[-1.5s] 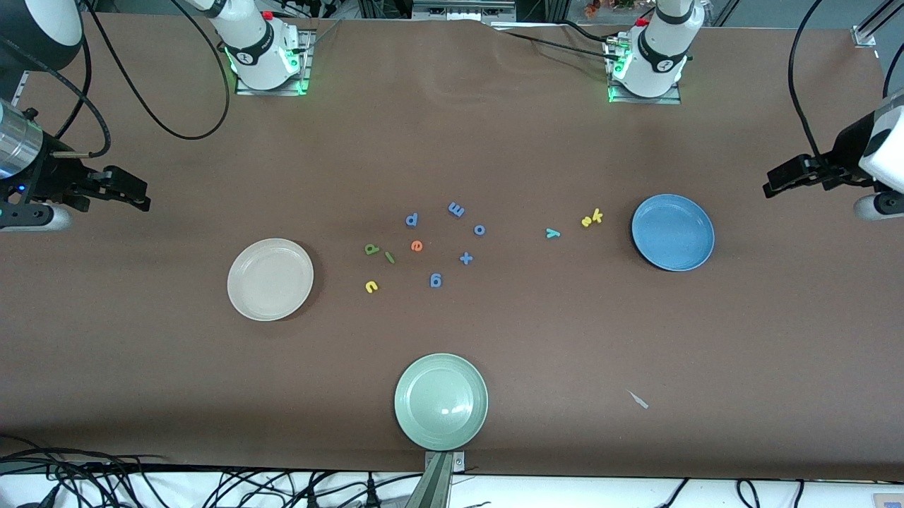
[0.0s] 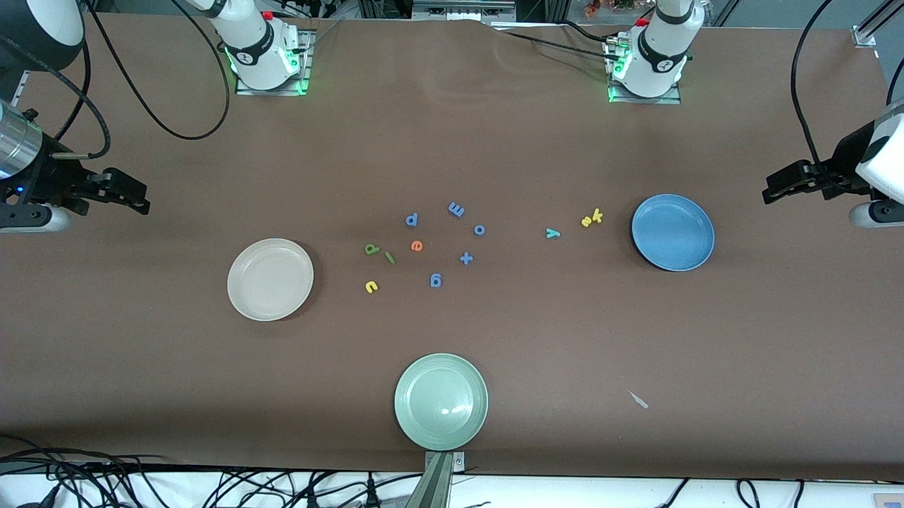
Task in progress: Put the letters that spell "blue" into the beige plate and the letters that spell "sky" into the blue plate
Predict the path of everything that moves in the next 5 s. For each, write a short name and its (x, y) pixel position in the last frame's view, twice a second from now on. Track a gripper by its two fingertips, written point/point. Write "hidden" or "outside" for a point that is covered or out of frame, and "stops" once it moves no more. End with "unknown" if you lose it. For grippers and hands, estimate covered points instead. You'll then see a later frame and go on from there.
robot's left gripper: (766, 197)/(821, 194) (766, 197)/(821, 194) (767, 198)/(822, 194) (766, 201)/(820, 197) (767, 203)/(820, 198) (765, 203)/(819, 198) (759, 205)/(812, 200) (690, 236)/(737, 229) (623, 244)/(663, 231) (595, 235)/(627, 228) (584, 225)/(613, 223)

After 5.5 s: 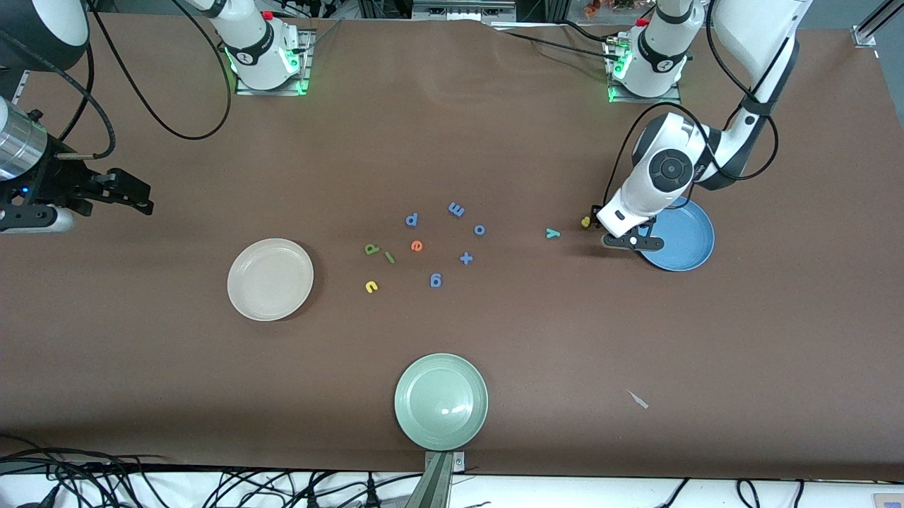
robot's left gripper: (598, 224)/(624, 227) (588, 217)/(613, 220) (593, 215)/(617, 220) (590, 213)/(612, 217) (590, 211)/(611, 215) (590, 211)/(609, 215) (590, 210)/(609, 215) (591, 209)/(607, 213) (593, 210)/(605, 213) (595, 211)/(604, 213) (611, 222)/(619, 223)
robot's right gripper: (94, 212)/(150, 211) (100, 215)/(155, 214) (138, 221)/(189, 217) (234, 252)/(278, 249) (326, 265)/(366, 267) (341, 260)/(378, 263) (341, 248)/(377, 250) (348, 241)/(383, 241) (348, 244)/(384, 240) (349, 249)/(384, 244) (353, 250)/(381, 246)

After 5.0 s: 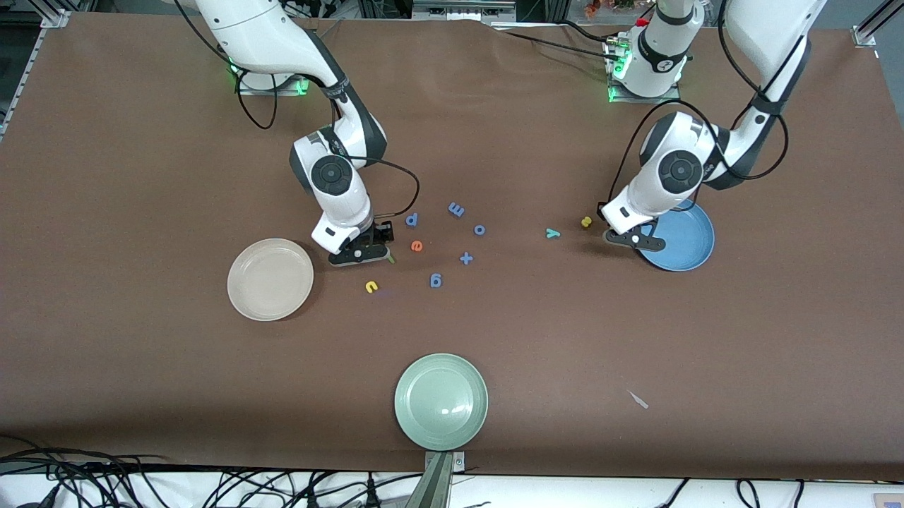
robot's left gripper: (611, 222)/(620, 223) (644, 222)/(654, 224) (668, 218)/(677, 219) (662, 216)/(684, 220) (632, 222)/(655, 223) (596, 224)/(619, 225) (580, 216)/(603, 222) (582, 217)/(600, 224) (575, 218)/(593, 225) (581, 221)/(590, 224) (603, 227)/(611, 229)
robot's right gripper: (353, 250)/(381, 246) (362, 251)/(374, 249) (356, 255)/(370, 253) (353, 267)/(381, 264) (361, 276)/(389, 275) (361, 273)/(388, 273) (368, 272)/(388, 272) (372, 272)/(386, 272) (348, 270)/(363, 270) (285, 278)/(301, 276) (273, 275)/(301, 271)

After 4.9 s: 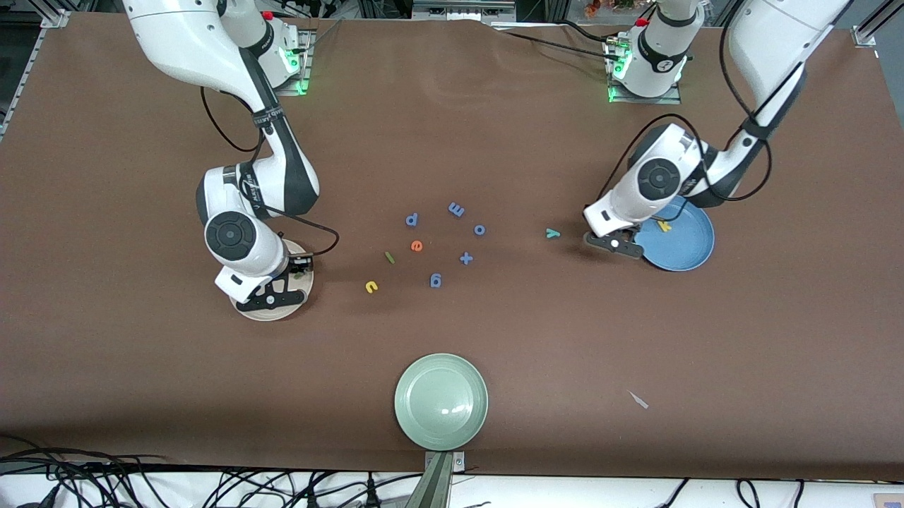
yellow letter u: (371, 286) (371, 286) hidden hidden hidden hidden hidden (294, 288) hidden hidden (258, 260)
robot's left gripper: (596, 226)/(605, 228) (653, 231)/(662, 234) (680, 226)/(689, 229) (668, 223)/(685, 228) (611, 228)/(635, 229) (579, 229)/(604, 223) (555, 238)/(582, 218) (552, 248)/(569, 222) (549, 250)/(560, 225) (548, 245)/(556, 227) (551, 243)/(555, 234)
robot's right gripper: (274, 275)/(300, 271) (299, 272)/(328, 270) (355, 276)/(385, 275) (356, 285)/(386, 282) (356, 287)/(386, 283) (359, 287)/(381, 284) (363, 288)/(374, 286) (320, 292)/(331, 290) (257, 278)/(269, 275) (257, 273)/(285, 268) (338, 254)/(365, 256)

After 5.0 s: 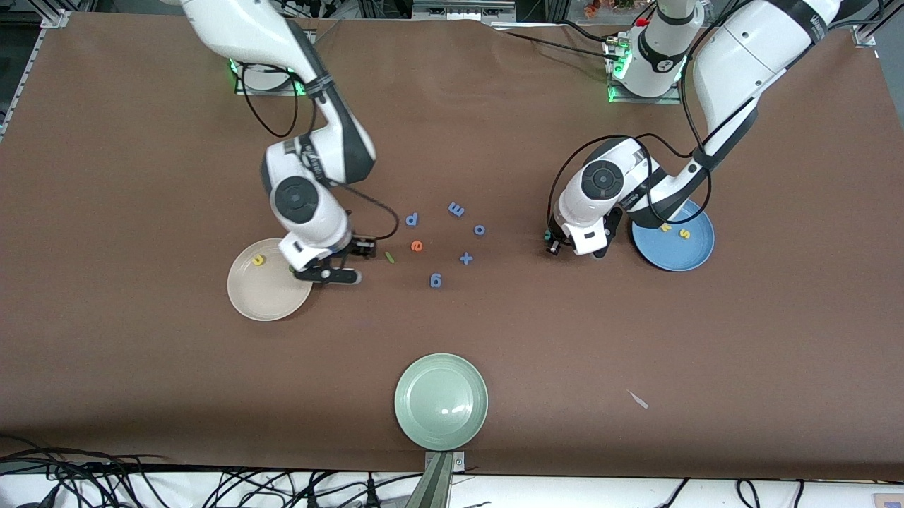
teal letter y: (551, 234) (552, 243) (593, 251) hidden (653, 236) stops
green letter l: (388, 257) hidden hidden hidden hidden hidden hidden hidden hidden hidden (288, 275)
robot's left gripper: (551, 243)/(555, 234) (558, 248)/(560, 244) (601, 255)/(603, 251) (650, 242)/(652, 239) (661, 238)/(666, 233) (663, 255)/(681, 235) (705, 291)/(729, 259) (761, 285)/(795, 256) (811, 241)/(852, 222) (781, 212)/(832, 199) (798, 184)/(854, 176)
robot's right gripper: (339, 254)/(367, 256) (373, 249)/(400, 252) (377, 252)/(399, 255) (379, 255)/(395, 256) (376, 260)/(384, 260) (376, 261)/(380, 261) (310, 270)/(314, 269) (272, 271)/(286, 269) (297, 271)/(324, 269) (380, 247)/(406, 252) (402, 243)/(428, 249)

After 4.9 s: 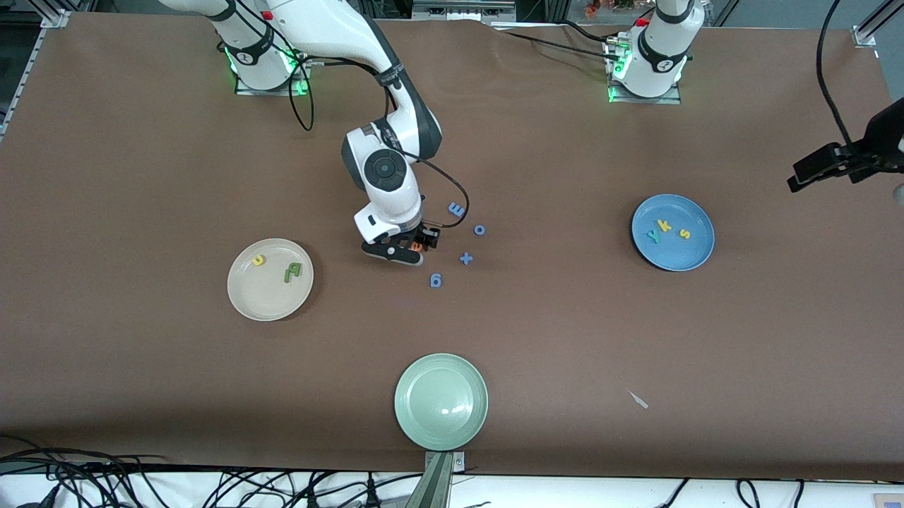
orange letter e: (417, 246) (417, 246) hidden hidden (274, 278) stops
robot's right gripper: (400, 242)/(426, 248) (403, 246)/(425, 251) (402, 252)/(412, 254) (301, 270)/(313, 270) (254, 272)/(266, 270) (254, 274)/(274, 271) (237, 265)/(270, 260) (187, 258)/(240, 250) (137, 221)/(191, 210) (108, 167)/(165, 156) (119, 175)/(174, 164)

